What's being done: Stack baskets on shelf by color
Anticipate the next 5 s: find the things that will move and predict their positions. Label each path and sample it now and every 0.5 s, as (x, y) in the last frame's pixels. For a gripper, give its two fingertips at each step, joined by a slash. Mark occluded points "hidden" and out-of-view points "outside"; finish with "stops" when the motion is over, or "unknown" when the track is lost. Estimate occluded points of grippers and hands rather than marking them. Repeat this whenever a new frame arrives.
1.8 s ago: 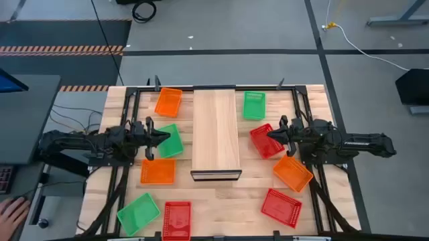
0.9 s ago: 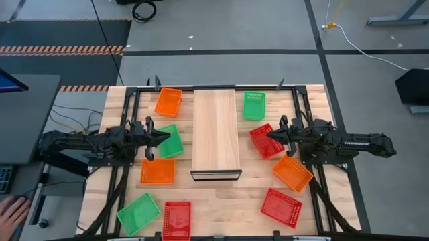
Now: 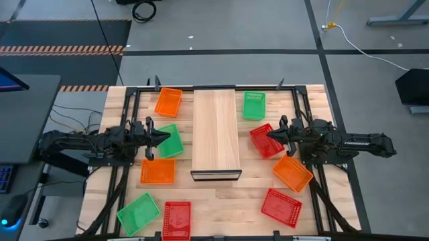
robot's left gripper: (171, 134)/(171, 135) (171, 134)/(171, 136) (171, 134)/(171, 136) (171, 134)/(171, 135) (168, 132)/(168, 133) (188, 125)/(188, 127) (193, 112)/(193, 114) (192, 109)/(192, 110) (191, 109)/(191, 110) (189, 108)/(189, 111) (178, 105)/(182, 113)
robot's right gripper: (267, 134)/(267, 133) (267, 134)/(267, 133) (267, 134)/(267, 133) (267, 134)/(267, 133) (267, 134)/(266, 133) (267, 132)/(267, 132) (279, 119)/(279, 118) (271, 106)/(271, 106) (261, 89)/(261, 89) (256, 86)/(255, 85) (233, 90)/(233, 89)

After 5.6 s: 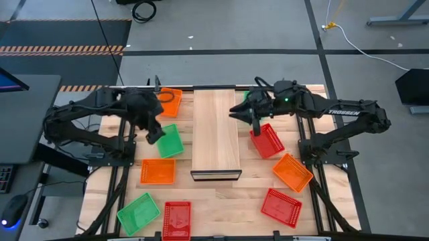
green plastic basket: (169, 141) (169, 141) (169, 141) (169, 141) (169, 140) (168, 139) (168, 137) (168, 136) (167, 135) (167, 133) (174, 121)
robot's left gripper: (160, 127)/(165, 135) (158, 129)/(164, 138) (170, 144)/(172, 153) (175, 149)/(177, 158) (177, 149)/(179, 155) (177, 152)/(177, 152) (175, 147)/(175, 148) (168, 140)/(171, 150) (169, 145)/(171, 153) (166, 147)/(166, 147) (170, 132)/(170, 133)
robot's right gripper: (230, 115)/(230, 110) (231, 117)/(232, 109) (233, 121)/(234, 113) (233, 121)/(234, 114) (233, 124)/(235, 116) (233, 124)/(235, 116) (233, 124)/(235, 116) (234, 127)/(235, 120) (234, 128)/(235, 121) (234, 127)/(235, 120) (233, 124)/(234, 117)

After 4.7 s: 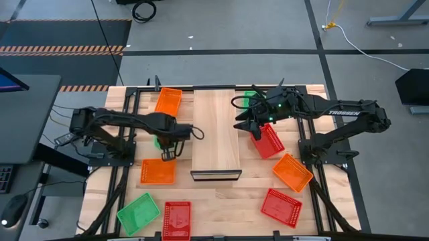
green plastic basket: (167, 132) (178, 116) (204, 119) (217, 125) (220, 128) (219, 128) (220, 127) (223, 123) (226, 118) (226, 111) (227, 104)
robot's left gripper: (168, 144)/(168, 144) (175, 129)/(175, 129) (190, 127)/(189, 128) (203, 128)/(201, 130) (205, 120)/(201, 125) (198, 119)/(200, 126) (204, 130)/(206, 136) (202, 135)/(204, 141) (199, 133)/(201, 139) (199, 131)/(201, 136) (199, 129)/(201, 134)
robot's right gripper: (234, 126)/(235, 119) (233, 119)/(234, 112) (244, 114)/(245, 107) (245, 124)/(247, 117) (240, 128)/(243, 121) (240, 139)/(241, 131) (229, 154)/(228, 146) (222, 160)/(222, 152) (220, 145)/(220, 138) (219, 124)/(220, 117) (235, 111)/(236, 103)

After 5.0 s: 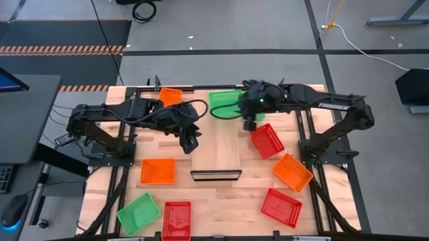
green plastic basket: (227, 104) (225, 103) (221, 101) (217, 100) (217, 100) (217, 100) (216, 98) stops
robot's right gripper: (239, 111)/(241, 103) (251, 117)/(253, 110) (237, 107)/(240, 100) (239, 108)/(242, 102) (232, 122)/(234, 116) (224, 123)/(226, 117) (223, 116)/(226, 110) (219, 109)/(222, 104) (217, 119)/(219, 113) (218, 113)/(220, 107) (215, 114)/(217, 108)

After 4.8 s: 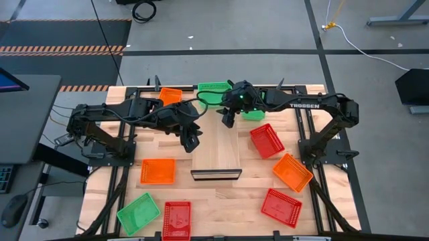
orange plastic basket: (158, 171) (158, 171) (158, 171) (158, 171) (158, 171) (158, 171) (158, 171) (159, 171) (167, 151) (192, 120) (214, 112)
robot's left gripper: (200, 128)/(202, 133) (193, 128)/(195, 133) (177, 133)/(177, 139) (170, 165)/(170, 171) (154, 179)/(154, 190) (154, 177)/(154, 188) (156, 177)/(157, 184) (159, 184)/(159, 184) (168, 164)/(168, 164) (191, 133)/(191, 133) (212, 125)/(212, 126)
robot's right gripper: (216, 111)/(219, 105) (221, 119)/(223, 113) (242, 124)/(244, 118) (253, 124)/(255, 118) (259, 122)/(261, 117) (258, 120)/(261, 116) (257, 117)/(261, 113) (257, 117)/(260, 112) (253, 116)/(256, 111) (265, 121)/(267, 116) (275, 118)/(277, 113)

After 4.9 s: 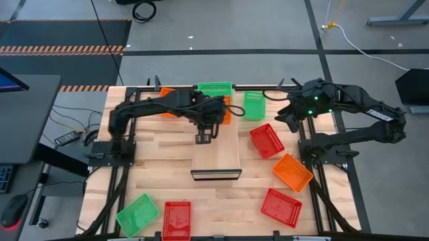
orange plastic basket: (214, 111) (216, 115) (217, 118) stops
robot's left gripper: (210, 125)/(210, 125) (213, 130)/(213, 130) (213, 131)/(213, 131) (213, 130)/(213, 133) (213, 130)/(213, 133) (213, 133)/(213, 134) (212, 133)/(212, 134) (212, 130)/(212, 133) (212, 130)/(212, 132) (211, 129)/(211, 135) (208, 126)/(208, 134)

